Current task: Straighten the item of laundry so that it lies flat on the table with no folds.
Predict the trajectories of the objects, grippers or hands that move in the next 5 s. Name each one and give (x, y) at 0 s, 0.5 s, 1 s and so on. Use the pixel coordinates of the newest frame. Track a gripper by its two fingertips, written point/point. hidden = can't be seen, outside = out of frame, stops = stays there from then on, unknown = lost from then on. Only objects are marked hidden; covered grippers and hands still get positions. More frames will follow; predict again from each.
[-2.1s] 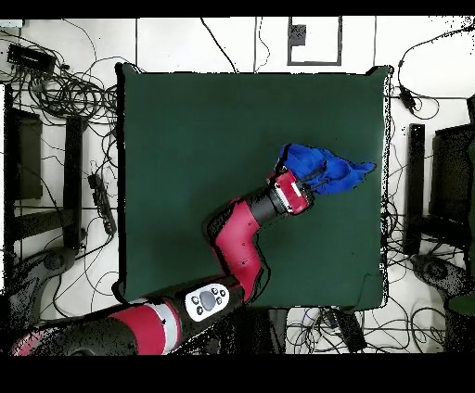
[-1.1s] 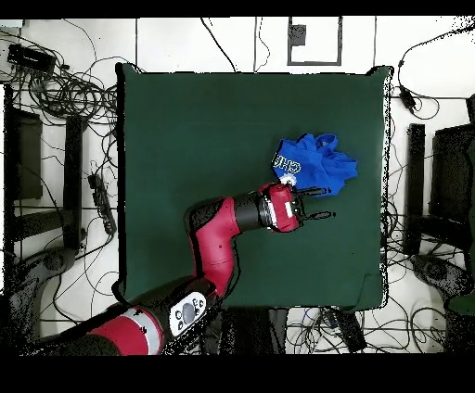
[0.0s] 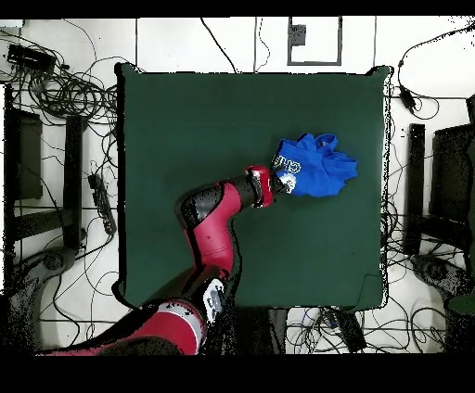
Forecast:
gripper: (287, 170)/(288, 184) (301, 166)/(305, 181) (363, 162)/(369, 176) (394, 147)/(402, 161) (376, 125)/(387, 138) (352, 109)/(364, 121) (341, 113)/(352, 125) (323, 122)/(334, 132) (305, 122)/(315, 132) (304, 119)/(315, 129) (301, 127)/(311, 137)

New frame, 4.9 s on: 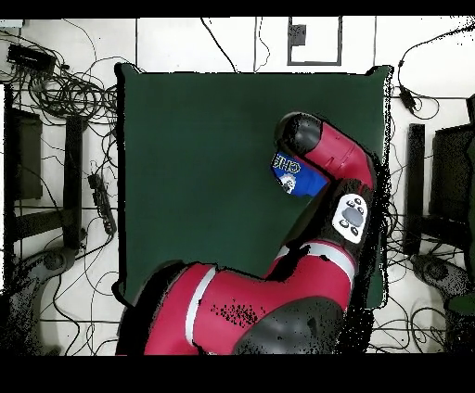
gripper: (301, 125)/(312, 135) (305, 136)/(315, 145) (314, 130)/(326, 139) (324, 123)/(336, 131) (320, 125)/(332, 134) (318, 128)/(330, 136) (317, 133)/(329, 141) (311, 137)/(322, 145) (315, 143)/(318, 145) (318, 141)/(318, 141) (334, 142)/(334, 142)

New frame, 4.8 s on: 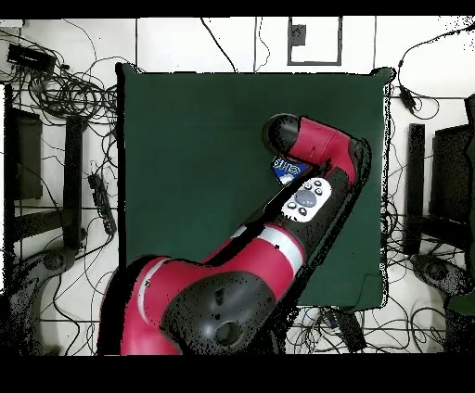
blue printed T-shirt: (311, 165) (310, 152) (343, 152) (367, 160) (357, 193) (331, 187) (308, 184) (297, 181) (292, 181) (293, 186) (303, 211)
gripper: (323, 142)/(323, 142) (348, 139)/(348, 139) (387, 138)/(387, 138) (397, 162)/(397, 162) (387, 196)/(387, 196) (358, 196)/(358, 196) (327, 192)/(327, 192) (310, 188)/(310, 188) (301, 192)/(301, 192) (301, 199)/(301, 199) (318, 230)/(318, 230)

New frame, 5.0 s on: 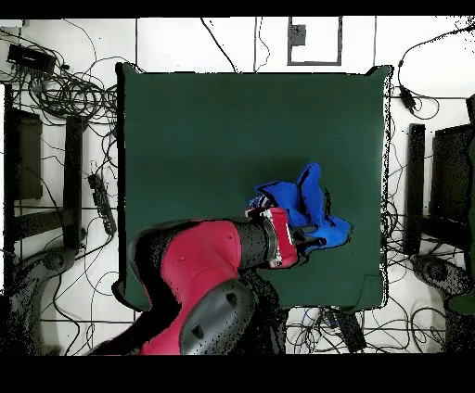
blue printed T-shirt: (303, 211) (313, 243) (321, 251) (321, 228) (314, 211) (304, 207) (294, 195) (279, 174) (269, 160) (268, 159) (278, 159)
gripper: (321, 235)/(321, 235) (335, 270)/(335, 270) (345, 279)/(345, 279) (359, 226)/(359, 226) (348, 196)/(348, 196) (331, 171)/(331, 171) (302, 130)/(302, 130) (259, 113)/(259, 113) (243, 117)/(243, 117) (265, 146)/(265, 146) (288, 129)/(288, 129)

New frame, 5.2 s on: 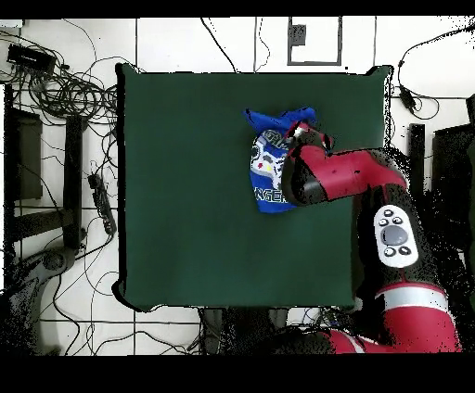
blue printed T-shirt: (285, 158) (327, 136) (347, 131) (344, 136) (343, 141) (344, 148) (341, 159) (332, 166) (326, 172) (315, 178) (301, 180)
gripper: (315, 119)/(315, 119) (389, 101)/(389, 101) (427, 113)/(427, 113) (386, 151)/(386, 151) (369, 167)/(369, 167) (374, 186)/(374, 186) (361, 209)/(361, 209) (334, 216)/(334, 216) (308, 224)/(308, 224) (281, 221)/(281, 221) (253, 210)/(253, 210)

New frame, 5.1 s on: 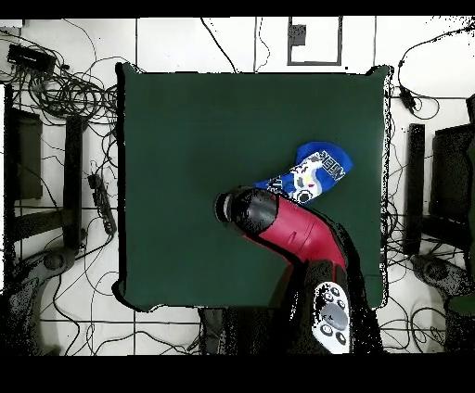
blue printed T-shirt: (298, 180) (298, 179) (303, 177) (307, 170) (312, 158) (318, 148) (319, 150) (313, 161) (307, 168) (303, 170) (298, 174)
gripper: (251, 207)/(251, 207) (249, 195)/(249, 195) (281, 180)/(281, 180) (317, 148)/(317, 148) (337, 131)/(337, 131) (345, 116)/(345, 116) (344, 124)/(344, 124) (329, 155)/(329, 155) (315, 175)/(315, 175) (302, 187)/(302, 187) (283, 207)/(283, 207)

